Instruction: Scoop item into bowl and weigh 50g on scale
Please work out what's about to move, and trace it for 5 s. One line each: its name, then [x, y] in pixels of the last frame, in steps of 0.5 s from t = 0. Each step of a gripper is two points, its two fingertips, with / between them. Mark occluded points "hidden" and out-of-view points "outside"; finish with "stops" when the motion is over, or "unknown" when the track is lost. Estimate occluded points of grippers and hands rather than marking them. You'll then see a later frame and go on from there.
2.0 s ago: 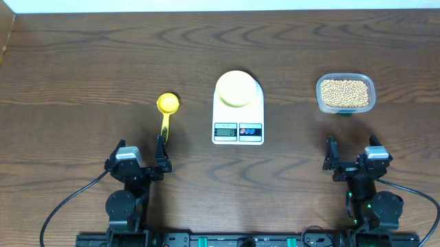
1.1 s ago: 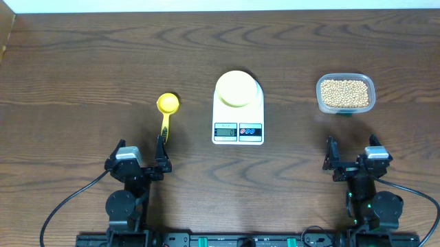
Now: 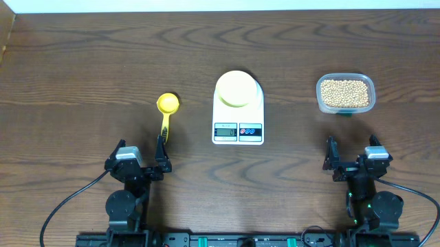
robot's left gripper: [125, 140]/[160, 138] [125, 140]/[160, 138] [125, 140]/[160, 138] [125, 141]/[160, 138] [121, 136]/[157, 133] [121, 119]/[158, 117] [125, 104]/[161, 103] [130, 105]/[163, 106] [137, 104]/[167, 106] [141, 105]/[170, 108] [142, 107]/[171, 109]

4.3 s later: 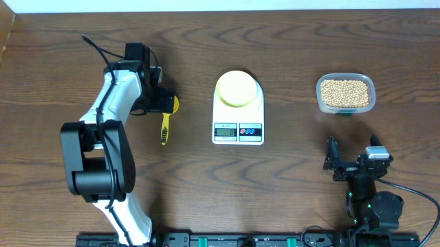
yellow measuring scoop: [167, 113] [167, 114] [167, 114] [167, 114] [165, 115] [163, 115] [160, 105] [156, 105] [158, 109] [164, 108] [169, 108]
robot's left gripper: [140, 106]/[169, 108] [142, 107]/[171, 110] [142, 107]/[171, 109] [144, 106]/[169, 108] [156, 106]/[157, 106] [156, 106]/[157, 106] [146, 89]/[147, 89] [139, 109]/[140, 108] [147, 116]/[148, 114] [156, 118]/[156, 116] [156, 118]/[156, 116]
robot's right gripper: [330, 138]/[369, 137] [330, 138]/[369, 137] [330, 138]/[369, 137] [330, 138]/[369, 137] [330, 138]/[369, 137] [330, 138]/[369, 137] [330, 138]/[369, 137] [330, 138]/[369, 137] [331, 137]/[369, 136] [333, 134]/[371, 134] [312, 90]/[340, 87]

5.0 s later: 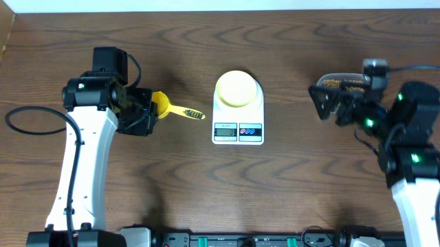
yellow measuring scoop: [169, 108] [171, 107] [188, 107] [204, 108] [210, 107] [211, 101] [214, 101] [214, 102] [214, 102] [212, 101] [209, 100]
robot's left gripper: [156, 118]/[156, 116] [158, 118]/[158, 117] [177, 118]/[177, 117] [193, 119]/[193, 118] [199, 120]/[199, 119] [201, 115]/[201, 114] [205, 117]/[205, 116] [206, 117]/[205, 116] [206, 117]/[205, 116] [204, 117]/[204, 115] [195, 114]/[195, 113]
robot's right gripper: [312, 90]/[340, 87] [269, 71]/[278, 78] [225, 88]/[237, 96] [215, 96]/[228, 103] [213, 94]/[226, 102] [214, 91]/[226, 101] [211, 93]/[220, 100] [213, 93]/[220, 99] [213, 93]/[220, 98] [207, 91]/[222, 102] [212, 87]/[226, 99]

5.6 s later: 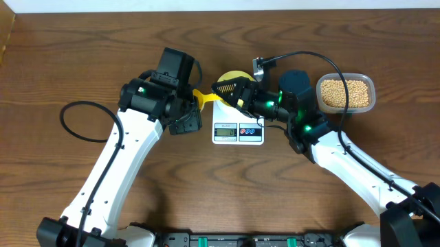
yellow measuring scoop: [205, 99] [208, 100] [210, 100] [211, 99] [222, 96] [251, 94] [297, 91] [328, 89] [339, 88] [351, 88] [356, 88]
robot's left gripper: [196, 114]/[196, 113] [201, 115]/[201, 114] [203, 116]/[203, 115] [206, 132]/[201, 99] [185, 126]/[185, 90] [165, 128]/[182, 96] [153, 123]/[181, 101] [172, 124]/[208, 121] [190, 121]/[224, 124] [192, 117]/[226, 118] [204, 122]/[237, 124]
robot's right gripper: [213, 86]/[223, 95] [216, 88]/[221, 93] [218, 91]/[218, 91] [218, 91]/[218, 91] [236, 82]/[236, 82] [251, 83]/[251, 83] [309, 82]/[309, 82] [331, 79]/[331, 79] [343, 78]/[343, 78] [356, 79]/[356, 79] [361, 79]/[361, 79]

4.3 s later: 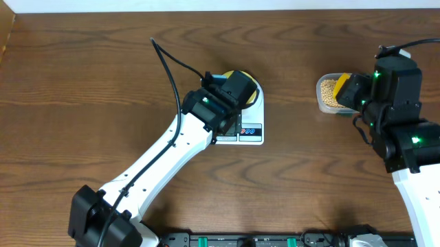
robot's left gripper: [193, 116]/[227, 119] [198, 122]/[231, 123] [206, 124]/[238, 125] [207, 127]/[238, 129] [208, 126]/[239, 127] [211, 127]/[242, 128] [208, 131]/[238, 130] [210, 132]/[240, 131] stops

